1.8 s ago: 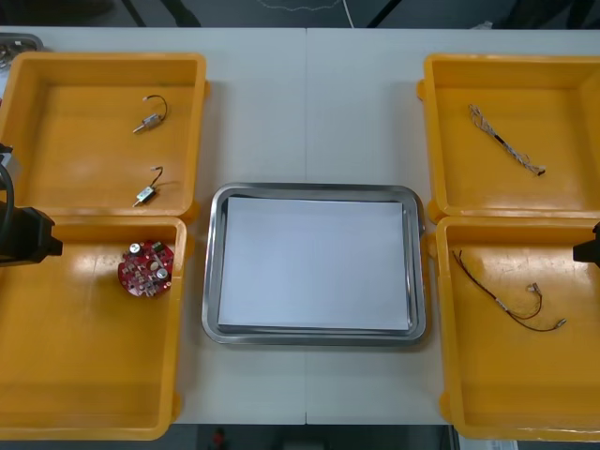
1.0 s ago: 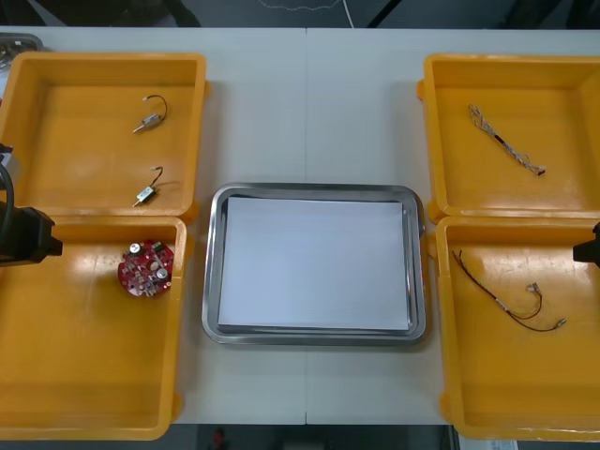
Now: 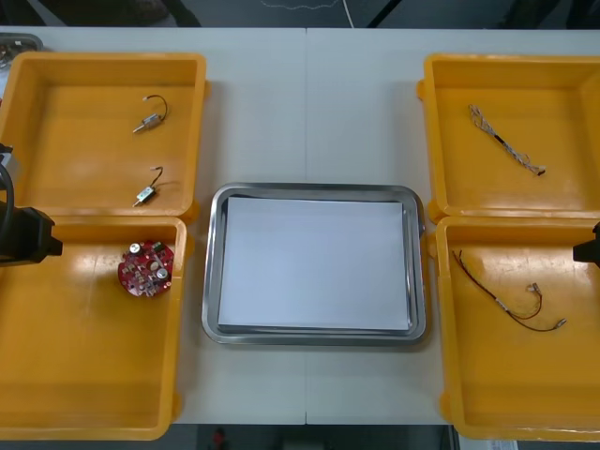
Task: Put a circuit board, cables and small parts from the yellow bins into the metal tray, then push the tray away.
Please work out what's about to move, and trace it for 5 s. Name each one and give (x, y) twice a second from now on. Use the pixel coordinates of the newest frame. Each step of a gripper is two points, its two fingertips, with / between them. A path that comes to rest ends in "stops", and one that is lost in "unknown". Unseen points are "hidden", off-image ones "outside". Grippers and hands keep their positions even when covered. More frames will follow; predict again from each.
robot's left gripper: (57, 251)/(22, 255) (57, 251)/(22, 255) (57, 251)/(22, 255) (57, 251)/(22, 255) (57, 251)/(22, 255) (47, 271)/(11, 276) (71, 239)/(39, 239) (100, 260)/(74, 249) (101, 282)/(80, 259) (129, 286)/(111, 263) (127, 299)/(114, 270)
robot's right gripper: (574, 256)/outside (574, 256)/outside (574, 256)/outside (574, 256)/outside (579, 255)/outside (578, 276)/outside (545, 296)/(576, 286) (510, 298)/(535, 283) (494, 312)/(518, 297) (492, 316)/(515, 302) (503, 310)/(504, 310)

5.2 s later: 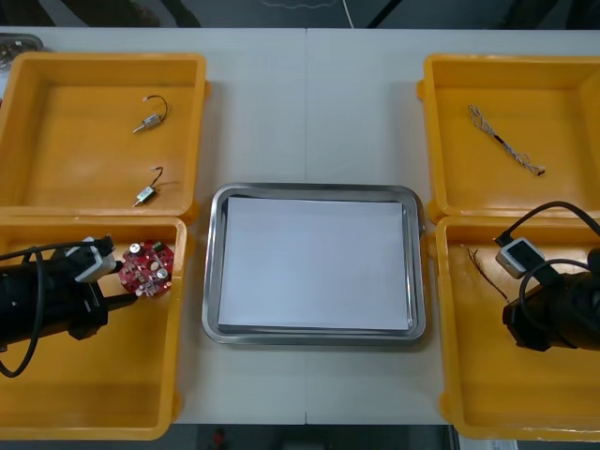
multicolored wire harness: (521, 302) (577, 291) (591, 262) (588, 255) (581, 256) (580, 255) stops
robot's left gripper: (136, 297)/(123, 269) (142, 287)/(130, 260) (155, 285)/(144, 258) (165, 287)/(155, 260) (173, 290)/(162, 263) (172, 289)/(161, 262) (170, 287)/(159, 260) (165, 275)/(163, 270) (162, 272)/(162, 271) (148, 268)/(148, 268) (124, 253)/(124, 252)
robot's right gripper: (514, 311)/(514, 311) (574, 305)/(575, 304) (593, 272)/(593, 272) (593, 270)/(594, 269) (581, 266)/(581, 266) (581, 266)/(581, 266) (581, 266)/(581, 266) (581, 266)/(581, 266) (581, 266)/(581, 266) (578, 268)/(579, 267) (576, 270)/(576, 269)

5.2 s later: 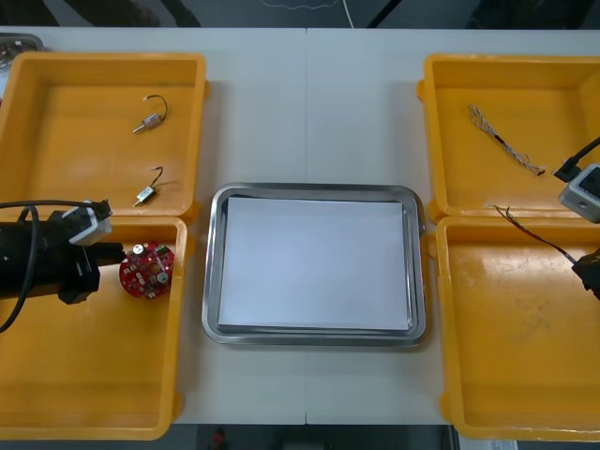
robot's left gripper: (125, 256)/(123, 253) (134, 269)/(122, 242) (152, 287)/(141, 260) (161, 300)/(152, 272) (159, 298)/(150, 270) (167, 292)/(159, 263) (174, 290)/(166, 262) (171, 291)/(163, 263) (173, 284)/(170, 276) (178, 281)/(175, 272) (163, 281)/(160, 273)

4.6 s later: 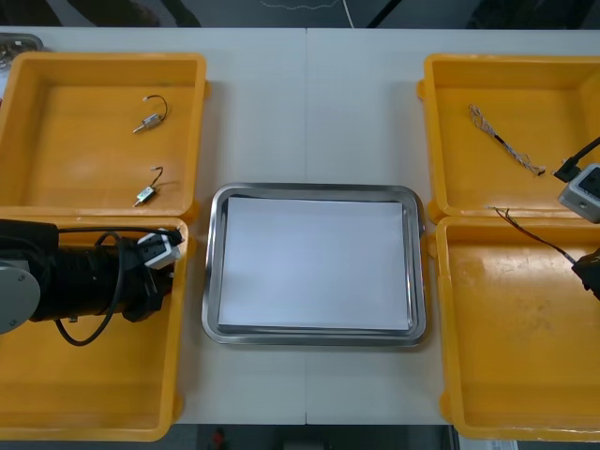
red round circuit board: (153, 272) (146, 267) (121, 260) (135, 260) (197, 267) (235, 276) (249, 284) (256, 291) stops
multicolored wire harness: (577, 259) (577, 259) (577, 259) (577, 259) (577, 259) (577, 259) (577, 259) (577, 259) (576, 259) (568, 260) (494, 253)
robot's left gripper: (178, 282)/(175, 274) (157, 278)/(154, 270) (121, 266)/(119, 256) (144, 272)/(138, 263) (214, 268)/(209, 258) (277, 278)/(271, 269) (284, 287)/(278, 279) (280, 290)/(274, 283) (290, 300)/(271, 277) (292, 280)/(272, 257) (240, 226)/(213, 209)
robot's right gripper: (576, 270)/(576, 269) (576, 270)/(576, 269) (576, 270)/(576, 269) (576, 270)/(576, 269) (576, 270)/(576, 269) (576, 270)/(576, 269) (576, 270)/(576, 269) (576, 269)/(577, 269) (576, 270)/(576, 269) (567, 272)/(568, 271) (497, 259)/(497, 258)

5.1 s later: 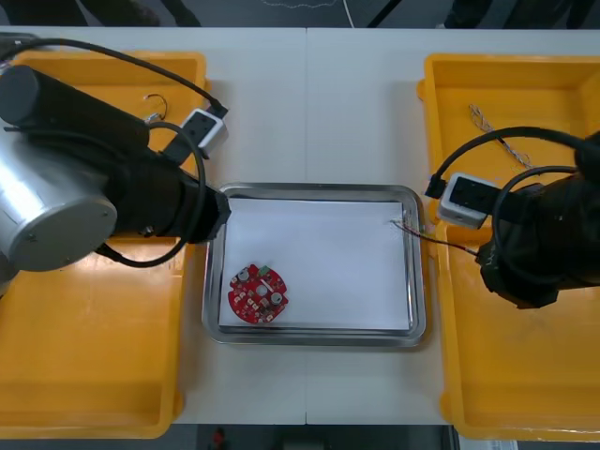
multicolored wire harness: (477, 251) (392, 252) (365, 261) (351, 272) (346, 284) (341, 294) stops
small metal solenoid with wire: hidden (147, 192) (147, 192) (144, 192) (138, 191) (134, 190) (132, 188) (130, 186) (132, 180) (149, 159) (167, 137)
robot's left gripper: (227, 216)/(199, 200) (179, 176)/(148, 166) (151, 165)/(127, 148) (149, 164)/(125, 151) (152, 181)/(129, 168) (149, 191)/(127, 179) (145, 197)/(123, 186) (136, 195)/(130, 192) (139, 180)/(133, 178) (142, 149)/(136, 145) (179, 141)/(172, 137)
robot's right gripper: (482, 259)/(482, 258) (409, 263)/(409, 263) (375, 272)/(375, 271) (363, 290)/(363, 289) (352, 302)/(352, 302) (350, 318)/(353, 298) (351, 310)/(357, 281) (381, 276)/(390, 245) (392, 219)/(409, 189) (451, 190)/(475, 164) (500, 173)/(528, 152)

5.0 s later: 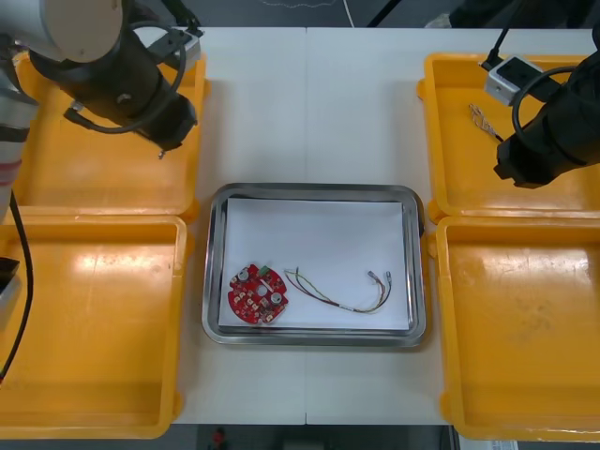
gray twisted cable: (504, 143) (504, 143) (504, 143) (504, 143) (504, 143) (504, 143) (504, 143) (504, 146) (506, 139) (538, 112) (531, 92)
small metal solenoid with wire: (167, 137) hidden hidden hidden hidden (249, 217) stops
robot's left gripper: (179, 141)/(172, 137) (231, 186)/(224, 182) (251, 216)/(244, 213) (255, 223)/(248, 221) (266, 227)/(239, 217) (266, 218)/(238, 208) (251, 168)/(220, 164) (196, 151)/(169, 139) (174, 129)/(152, 114) (170, 113)/(148, 103) (162, 118)/(143, 102)
robot's right gripper: (500, 173)/(528, 152) (514, 165)/(543, 151) (532, 161)/(558, 146) (531, 147)/(556, 132) (513, 136)/(538, 124) (492, 152)/(515, 143) (486, 157)/(509, 149) (495, 150)/(496, 150) (495, 146)/(496, 145) (541, 126)/(541, 126) (536, 91)/(537, 90)

